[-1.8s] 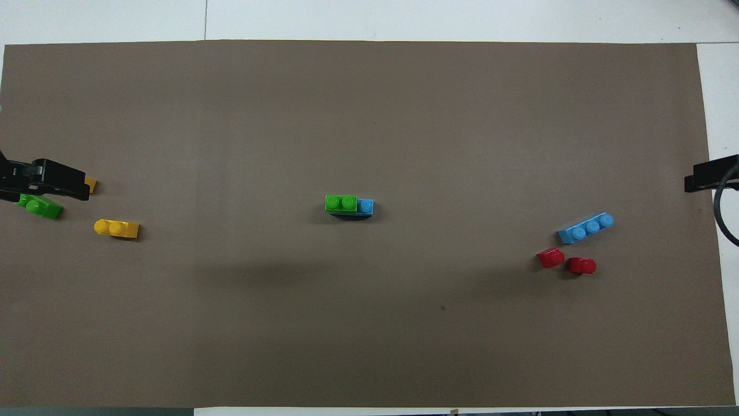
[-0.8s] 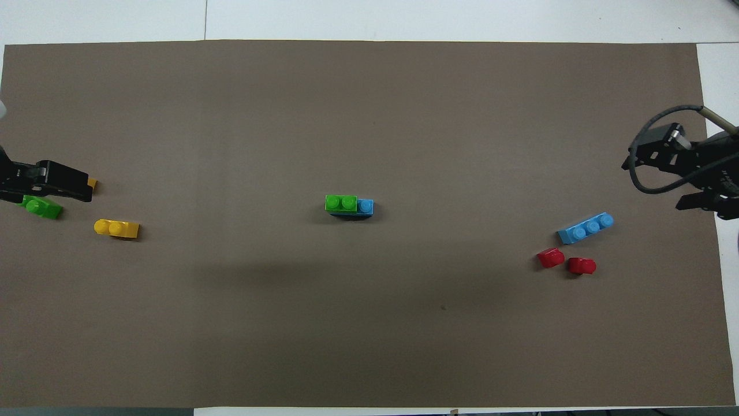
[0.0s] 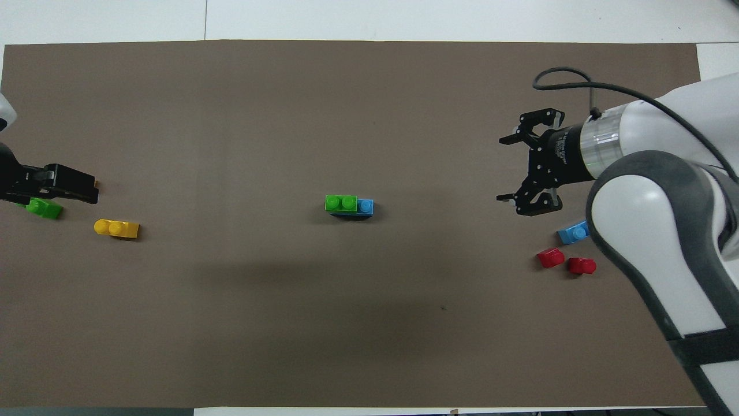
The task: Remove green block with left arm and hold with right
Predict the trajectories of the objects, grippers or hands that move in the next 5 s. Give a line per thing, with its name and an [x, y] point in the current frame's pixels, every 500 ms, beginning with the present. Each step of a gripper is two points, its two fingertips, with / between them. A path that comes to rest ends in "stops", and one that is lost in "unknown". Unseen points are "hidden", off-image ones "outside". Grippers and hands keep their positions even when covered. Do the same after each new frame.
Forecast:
robot's left gripper: [90, 195]/[26, 196] [97, 195]/[32, 205] [150, 204]/[93, 230] [232, 215]/[199, 263] [264, 205]/[257, 258] [302, 193]/[302, 241] [317, 183]/[320, 230] [337, 191]/[341, 235] [337, 190]/[341, 232] [340, 196]/[342, 230] [339, 198]/[339, 213]
robot's right gripper: [503, 196]/[505, 144] [446, 203]/[448, 155] [414, 212]/[413, 167] [389, 220]/[389, 178] [380, 226]/[380, 185] [371, 228]/[371, 187] [367, 227]/[367, 190] [365, 215]/[365, 201] stops

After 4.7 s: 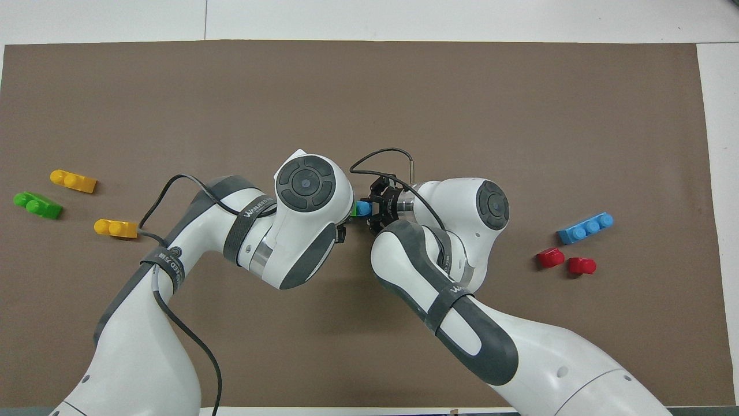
green block: [341, 208] [338, 205] [297, 190] [223, 178] [162, 168] [146, 167] [137, 166] [137, 162] stops
long blue block: [350, 209] [350, 208] [356, 197] [456, 192] [533, 188] [535, 194] stops
robot's left gripper: [339, 197]/[340, 219] [337, 196]/[338, 211] [296, 182]/[297, 199] [220, 163]/[219, 180] [149, 158]/[145, 174] [129, 153]/[125, 169] [137, 155]/[132, 170] [137, 150]/[132, 164] [143, 135]/[125, 171] [139, 126]/[112, 160] [110, 132]/[64, 156]
robot's right gripper: [364, 216]/[365, 201] [364, 214]/[364, 199] [368, 205]/[368, 190] [456, 182]/[454, 166] [552, 196]/[550, 181] [553, 201]/[550, 187] [549, 203]/[546, 186] [561, 209]/[552, 168] [624, 215]/[594, 172] [698, 210]/[641, 190] [724, 186]/[658, 181]

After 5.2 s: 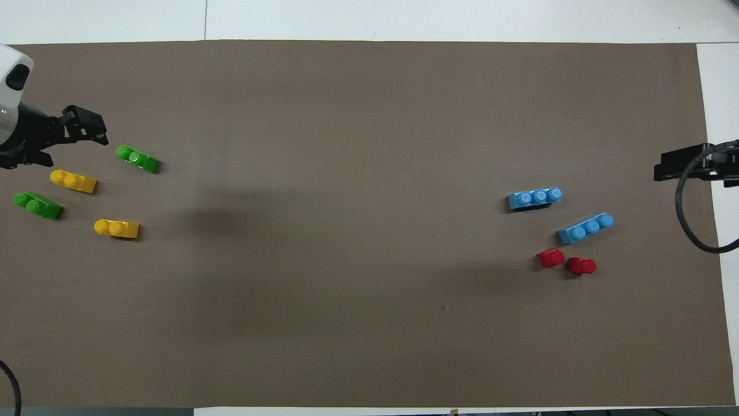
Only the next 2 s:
robot's left gripper: [100, 138]/[48, 158] [68, 181]/[2, 186] [59, 194]/outside stops

